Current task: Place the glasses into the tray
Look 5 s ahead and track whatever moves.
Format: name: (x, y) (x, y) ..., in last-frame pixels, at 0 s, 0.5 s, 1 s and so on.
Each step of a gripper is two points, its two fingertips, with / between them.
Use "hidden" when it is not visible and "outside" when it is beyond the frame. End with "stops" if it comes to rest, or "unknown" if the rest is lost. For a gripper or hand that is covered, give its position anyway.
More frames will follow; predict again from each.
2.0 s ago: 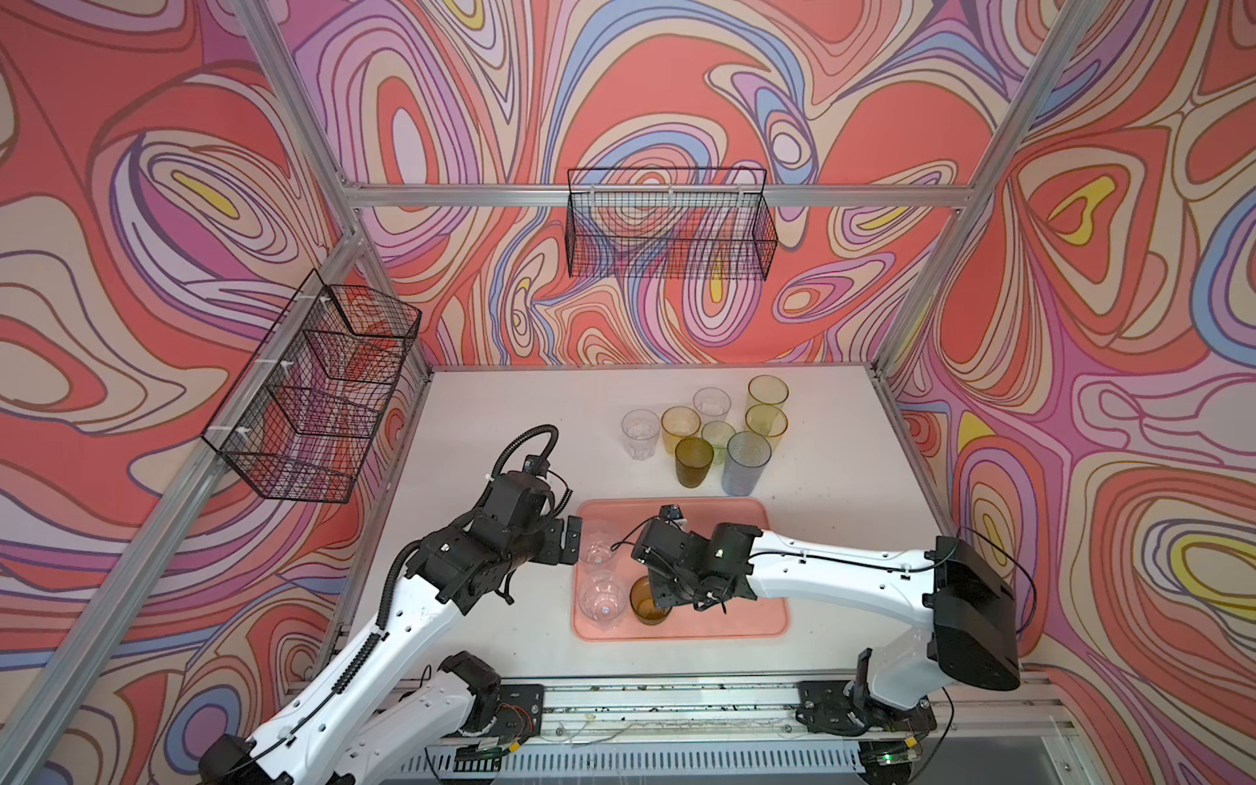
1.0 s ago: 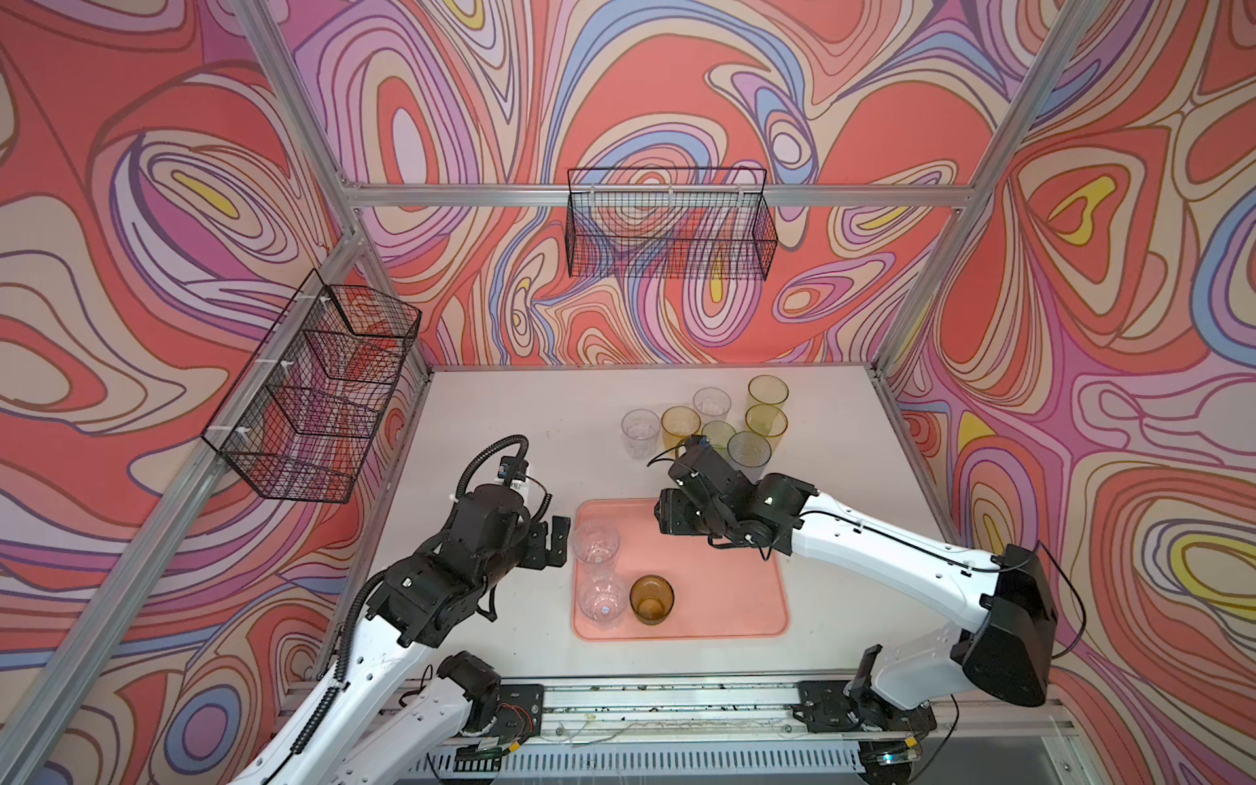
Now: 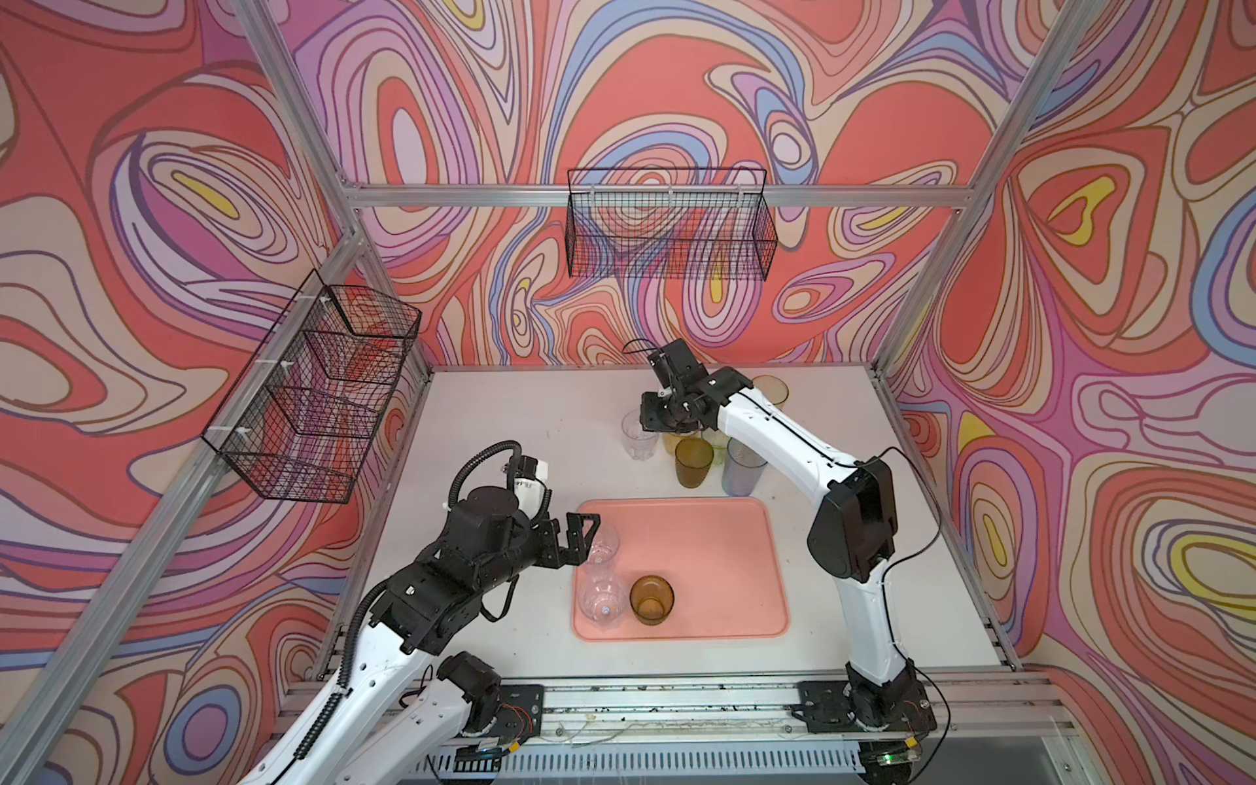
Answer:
clear glass: (640, 434) (640, 434) (640, 434) (640, 434) (640, 434) (640, 434) (636, 436) (627, 439) (619, 435) (620, 441) (633, 462)
robot's left gripper: (550, 515)/(598, 519) (546, 514)/(595, 516) (546, 514)/(595, 516) (546, 514)/(596, 516) (546, 514)/(596, 515) (545, 514)/(595, 515) (544, 514)/(595, 514) (540, 513)/(590, 513) (534, 514)/(585, 512) (529, 520)/(580, 517) (526, 524)/(578, 522)
robot's right gripper: (641, 419)/(659, 420) (625, 432)/(640, 431) (620, 431)/(631, 429) (621, 436)/(630, 434) (624, 434)/(627, 433) (625, 433)/(625, 433) (622, 429)/(622, 429) (620, 430)/(620, 430) (608, 419)/(608, 419) (611, 430)/(611, 430) (628, 450)/(628, 450)

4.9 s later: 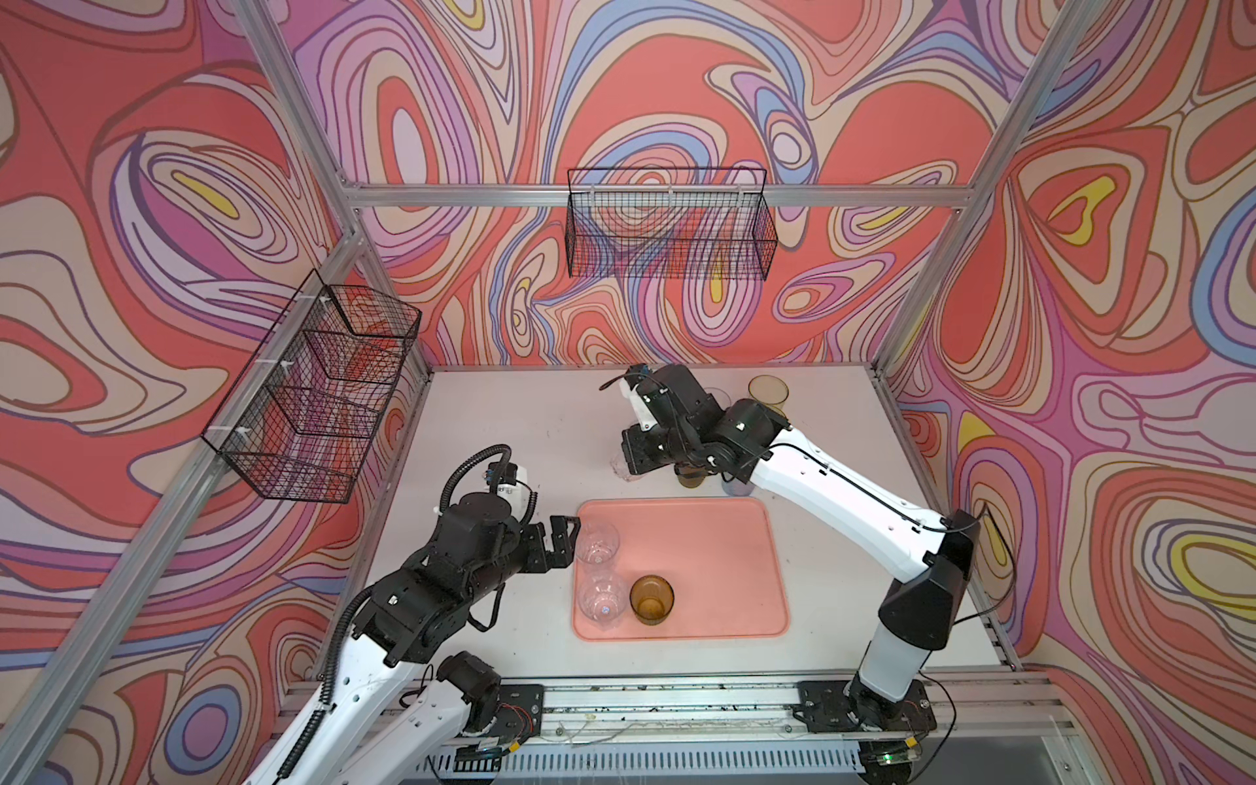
clear glass: (630, 457) (652, 492) (663, 519) (654, 531) (650, 543) stops
robot's right gripper: (624, 446)/(624, 446) (645, 481)/(645, 481) (652, 507)/(652, 507) (641, 520)/(641, 520) (637, 534)/(637, 534) (635, 539)/(635, 539) (631, 544)/(631, 544) (628, 548)/(630, 547) (623, 547)/(629, 546) (616, 532)/(646, 524) (657, 529)/(698, 521)

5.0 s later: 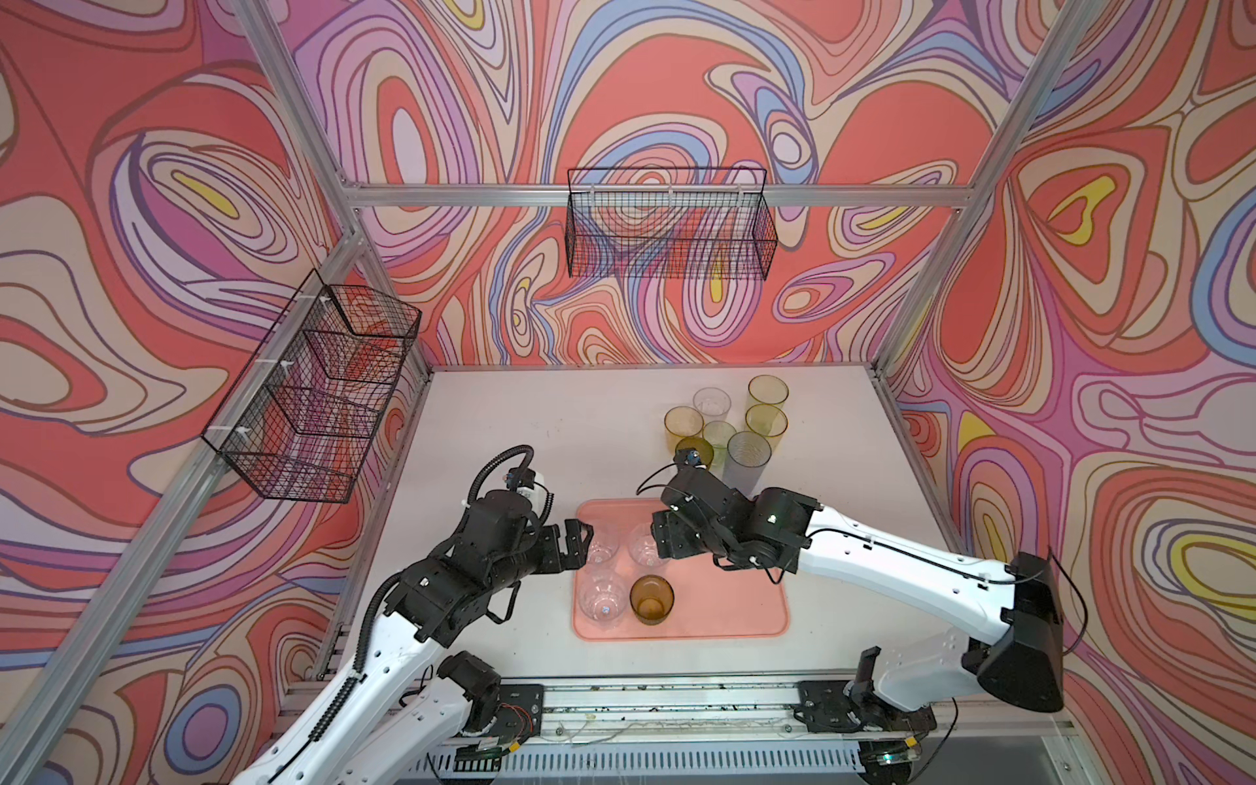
dark amber glass: (693, 461) (693, 461) (693, 461) (693, 461) (693, 461) (693, 461) (693, 461) (690, 467) (683, 467) (676, 464) (678, 483)
robot's left gripper: (541, 534)/(591, 531) (584, 502)/(634, 500) (627, 475)/(677, 477) (647, 463)/(694, 466) (664, 458)/(694, 460) (667, 454)/(687, 455) (669, 454)/(684, 455) (669, 460)/(678, 461) (670, 460)/(672, 460) (660, 453)/(662, 453) (651, 473)/(654, 474)
robot's right gripper: (653, 529)/(694, 520) (710, 503)/(753, 503) (724, 501)/(764, 505) (728, 500)/(766, 505) (729, 502)/(765, 505) (726, 505)/(762, 508) stops

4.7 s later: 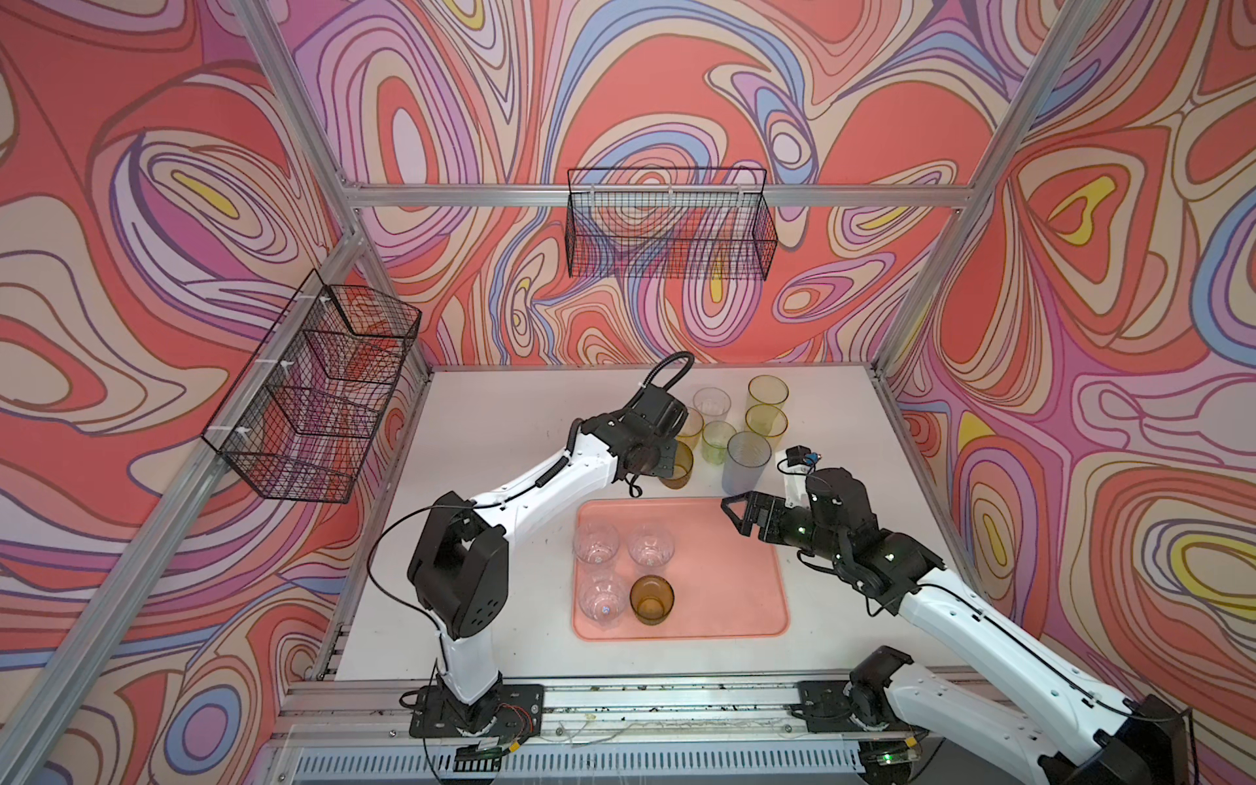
dark amber glass: (673, 463) (681, 496) (689, 528) (698, 550) (706, 573) (712, 585) (712, 595) (704, 597) stops
robot's left gripper: (655, 457)/(657, 457) (658, 482)/(661, 483) (665, 517)/(667, 518) (681, 540)/(683, 542) (685, 558)/(687, 559) (690, 570)/(692, 571) (692, 578)/(694, 580) (685, 583)/(687, 584) (682, 581)/(687, 584) (676, 575)/(690, 583) (671, 557)/(697, 574)
robot's right gripper: (723, 503)/(758, 510) (731, 508)/(767, 516) (736, 514)/(770, 524) (742, 521)/(776, 532) (747, 526)/(781, 539) (753, 529)/(788, 544) stops

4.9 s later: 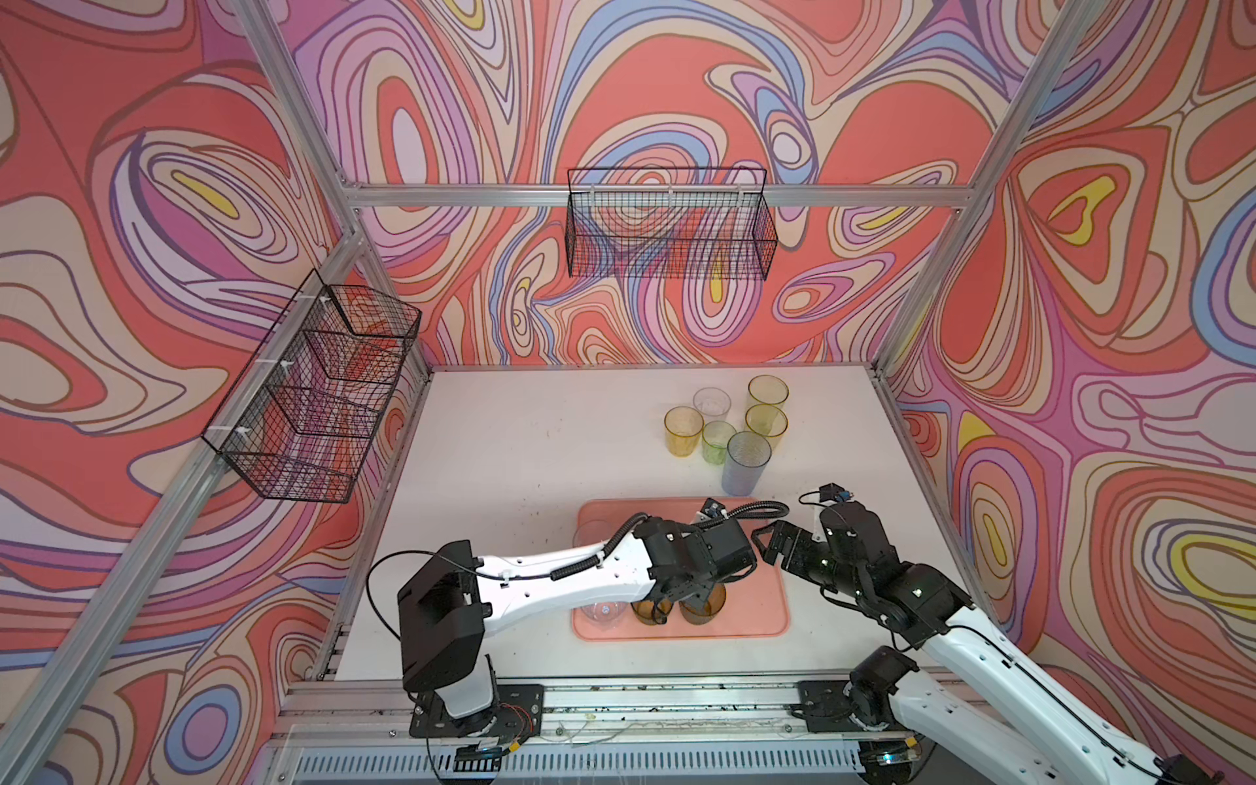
robot's left gripper: (672, 563)/(695, 577) (644, 522)/(697, 551) (571, 480)/(627, 496) (542, 488)/(595, 495) (534, 509)/(585, 510) (516, 507)/(569, 509) stops
robot's right gripper: (754, 534)/(792, 551) (743, 521)/(780, 538) (714, 505)/(749, 520) (659, 482)/(698, 488) (636, 456)/(679, 456) (625, 432)/(668, 430) (660, 395)/(701, 399) (664, 402)/(699, 403) (666, 415)/(695, 415) (667, 419)/(691, 420) (662, 427)/(679, 427)

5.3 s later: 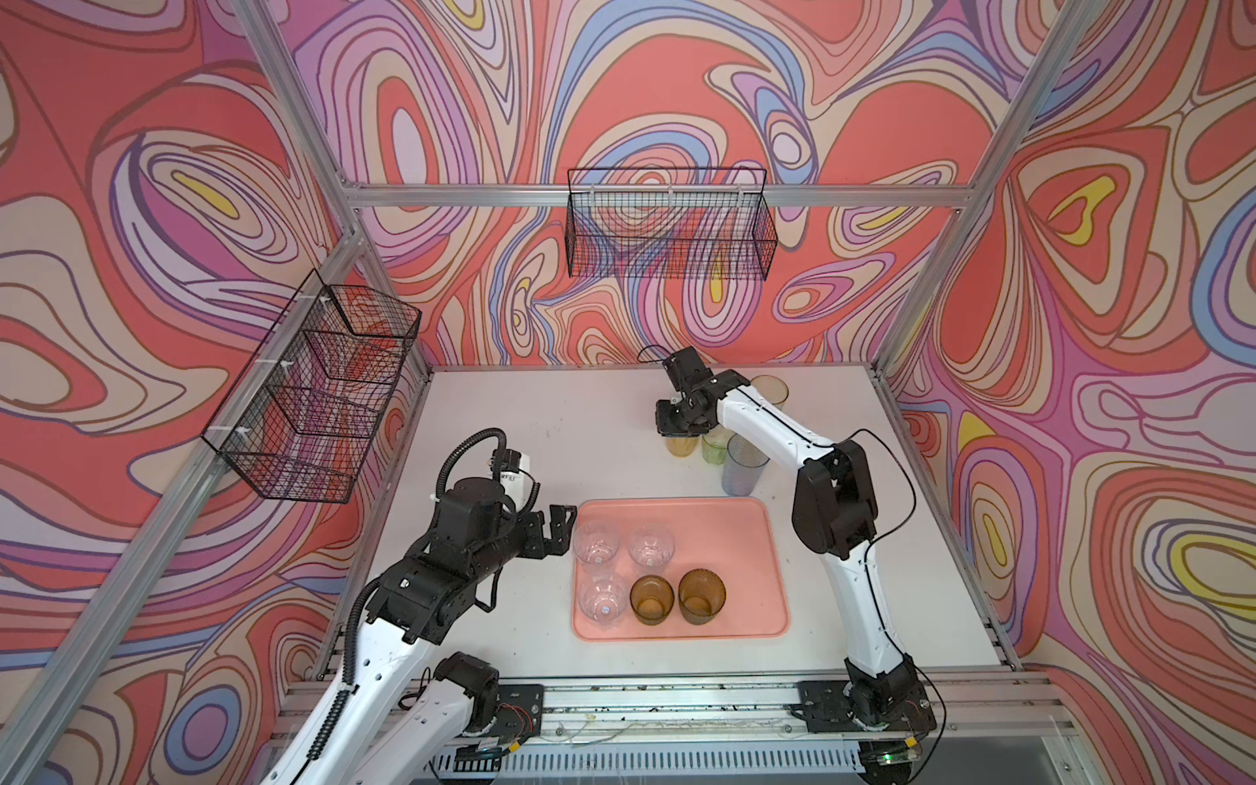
yellow-orange glass: (681, 430) (681, 430) (681, 430) (677, 430) (671, 434) (665, 420) (698, 442) (729, 476) (732, 505) (715, 523) (702, 538)
robot's left gripper: (523, 507)/(575, 510) (522, 507)/(574, 510) (522, 507)/(573, 510) (521, 507)/(573, 509) (520, 506)/(572, 509) (519, 507)/(571, 510) (529, 510)/(579, 512) (541, 517)/(587, 514) (545, 525)/(589, 519) stops
robot's right gripper: (661, 428)/(672, 429) (660, 428)/(666, 428) (661, 428)/(664, 428) (661, 425)/(661, 425) (660, 425)/(660, 425) (655, 412)/(655, 412) (681, 426)/(681, 426) (725, 470)/(725, 470) (722, 492)/(722, 492) (694, 512)/(694, 512) (686, 528)/(686, 528)

